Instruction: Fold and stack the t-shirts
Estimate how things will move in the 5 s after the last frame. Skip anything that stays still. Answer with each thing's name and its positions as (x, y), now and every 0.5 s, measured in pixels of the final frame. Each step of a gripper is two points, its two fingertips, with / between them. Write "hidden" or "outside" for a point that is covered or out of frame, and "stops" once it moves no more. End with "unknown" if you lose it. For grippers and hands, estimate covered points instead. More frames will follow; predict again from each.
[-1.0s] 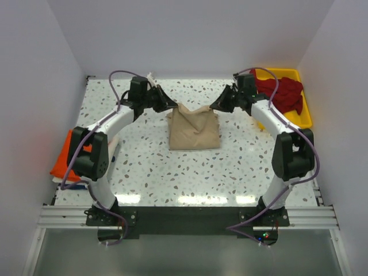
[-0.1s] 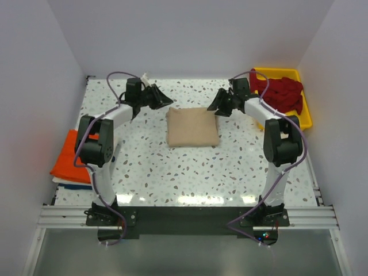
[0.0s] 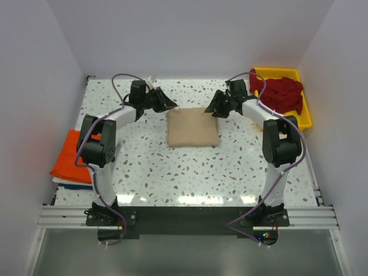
tan t-shirt: (193, 127) (194, 127) (194, 127) (194, 127) (194, 127) (190, 126) (151, 116) (123, 116) (104, 116) (95, 114) (89, 115)
robot's left gripper: (175, 106)/(176, 105) (177, 122)/(178, 122) (159, 114)/(166, 110) (163, 124)/(173, 119) (173, 124)/(178, 121) (171, 122)/(171, 122) (131, 111)/(131, 111) (103, 103)/(103, 103) (86, 102)/(86, 102) (81, 98)/(81, 98) (75, 96)/(75, 96)
robot's right gripper: (206, 111)/(212, 115) (208, 119)/(213, 122) (208, 118)/(214, 121) (208, 116)/(214, 119) (209, 114)/(214, 118) (212, 114)/(218, 118) (215, 119)/(220, 122) (207, 123)/(212, 125) (204, 124)/(209, 126) (204, 121)/(209, 123) (205, 121)/(210, 123)

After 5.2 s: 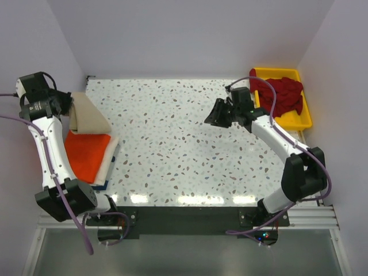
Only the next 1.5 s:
tan t-shirt: (87, 116) (93, 145) (87, 148) (82, 149)
robot's left gripper: (72, 100)/(72, 100) (69, 148)/(73, 132) (69, 152)/(77, 131) (104, 140)/(116, 126)
robot's right gripper: (205, 122)/(211, 124) (204, 133)/(210, 135) (202, 141)/(208, 142) (204, 145)/(212, 146)

